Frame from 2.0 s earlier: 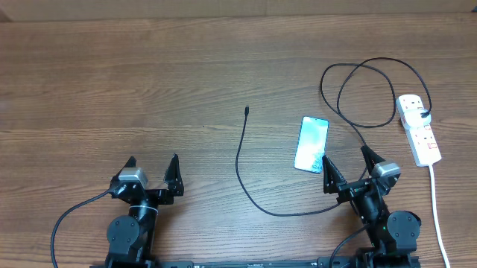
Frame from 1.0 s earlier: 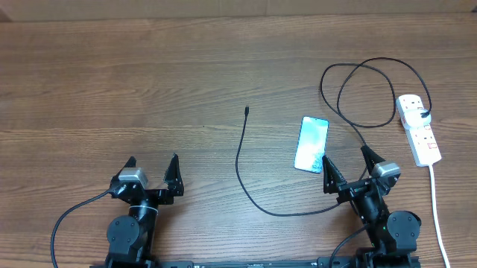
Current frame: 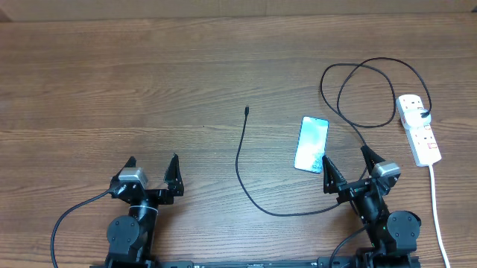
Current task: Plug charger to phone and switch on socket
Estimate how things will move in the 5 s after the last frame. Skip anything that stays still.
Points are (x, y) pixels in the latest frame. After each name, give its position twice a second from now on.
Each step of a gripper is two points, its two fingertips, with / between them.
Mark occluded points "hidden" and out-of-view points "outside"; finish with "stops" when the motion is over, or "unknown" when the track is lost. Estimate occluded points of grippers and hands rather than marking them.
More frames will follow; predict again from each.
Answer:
robot's left gripper: (135, 158)/(173, 157) (135, 158)/(173, 157) (135, 158)/(173, 157) (135, 158)/(173, 157) (135, 158)/(173, 157) (135, 158)/(173, 157) (135, 158)/(173, 157) (138, 155)/(177, 157) (111, 146)/(161, 153) (155, 115)/(198, 115) (222, 122)/(222, 122)

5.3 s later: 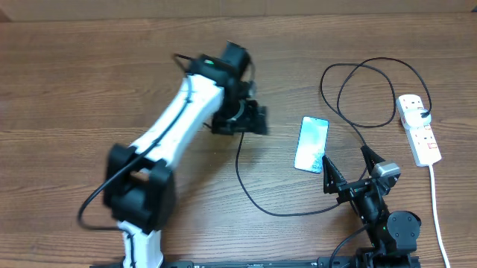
blue-screen smartphone: (312, 144) (312, 144) (312, 144) (312, 144) (312, 144) (312, 144) (310, 145) (300, 143) (272, 135) (253, 135) (254, 127)
robot's left gripper: (236, 134)/(268, 134) (264, 151)/(297, 155) (280, 140)/(312, 146) (286, 137)/(319, 145) (304, 141)/(338, 152) (302, 137)/(337, 146) (298, 141)/(328, 149) (289, 140)/(313, 147) (247, 126)/(277, 130) (235, 129)/(265, 129) (243, 124)/(267, 124)

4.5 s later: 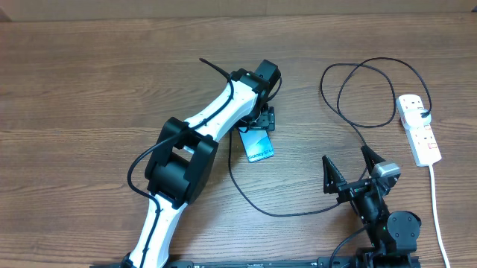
blue-screen smartphone: (253, 135) (254, 127) (255, 119) (255, 119) (262, 121) stops
robot's left gripper: (235, 129)/(265, 129) (243, 124)/(267, 124) (237, 112)/(267, 111) (239, 121)/(269, 121) (248, 127)/(277, 127) (244, 124)/(274, 121) (246, 124)/(270, 121) (246, 125)/(269, 123) stops
robot's right gripper: (326, 157)/(361, 147) (326, 157)/(361, 147) (326, 157)/(361, 147) (326, 157)/(361, 147) (326, 157)/(361, 147) (326, 157)/(361, 147) (326, 157)/(361, 147) (326, 157)/(361, 147) (326, 157)/(361, 147) (324, 158)/(359, 147) (320, 163)/(350, 154)

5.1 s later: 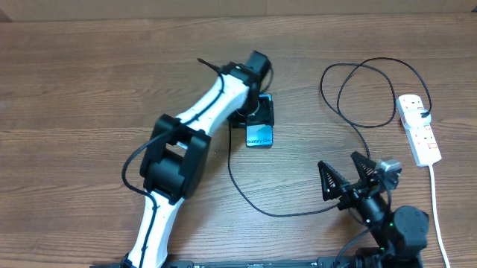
blue-screen smartphone: (259, 121) (262, 120) (262, 122) (262, 124) (262, 124) (258, 123) (259, 116) (262, 107) (262, 106) (261, 121) (259, 136)
robot's left gripper: (248, 127)/(270, 124) (253, 128)/(273, 124) (254, 128)/(274, 124) (254, 130)/(274, 126) (252, 132)/(273, 127) (250, 132)/(279, 126) (266, 119)/(282, 112) (277, 108)/(280, 106) (277, 104)/(277, 104) (272, 126)/(272, 126) (267, 142)/(267, 142)
robot's right gripper: (321, 163)/(351, 154) (309, 133)/(337, 136) (274, 141)/(288, 145) (264, 138)/(274, 141) (263, 142)/(264, 142) (262, 142)/(262, 142) (261, 134)/(261, 134) (259, 132)/(259, 132) (259, 130)/(259, 131) (276, 117)/(274, 129) (286, 115)/(289, 133)

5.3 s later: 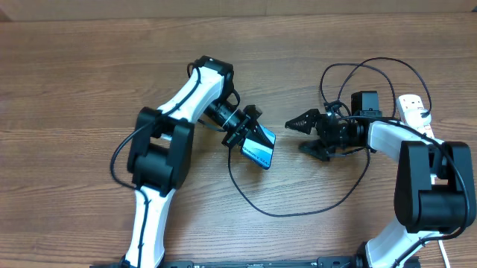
blue-screen smartphone: (259, 145) (252, 145) (256, 150) (265, 145) stops
robot's left gripper: (271, 147)/(271, 147) (258, 146)/(258, 146) (275, 150)/(275, 150) (280, 146)/(280, 146) stops

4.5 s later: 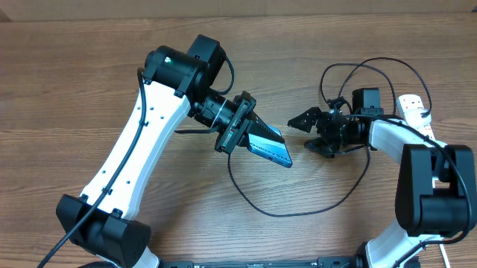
blue-screen smartphone: (268, 144) (267, 144) (266, 144) (241, 133) (213, 115) (230, 103) (229, 102) (212, 78) (209, 77) (198, 80) (189, 84)
robot's left gripper: (281, 144)/(281, 144) (280, 144)/(280, 144) (278, 148)/(278, 148) (237, 140)/(237, 140) (205, 103)/(205, 103) (243, 98)/(243, 98) (242, 101)/(242, 101) (227, 74)/(227, 74) (220, 74)/(220, 74) (207, 78)/(207, 78) (192, 84)/(192, 84)
robot's right gripper: (291, 126)/(306, 144) (291, 126)/(306, 144) (291, 126)/(306, 144) (291, 126)/(306, 144) (291, 126)/(306, 144) (291, 124)/(307, 142) (279, 135)/(279, 135) (267, 136)/(267, 136) (260, 137)/(263, 137) (247, 129)/(255, 129) (235, 108)/(244, 107)

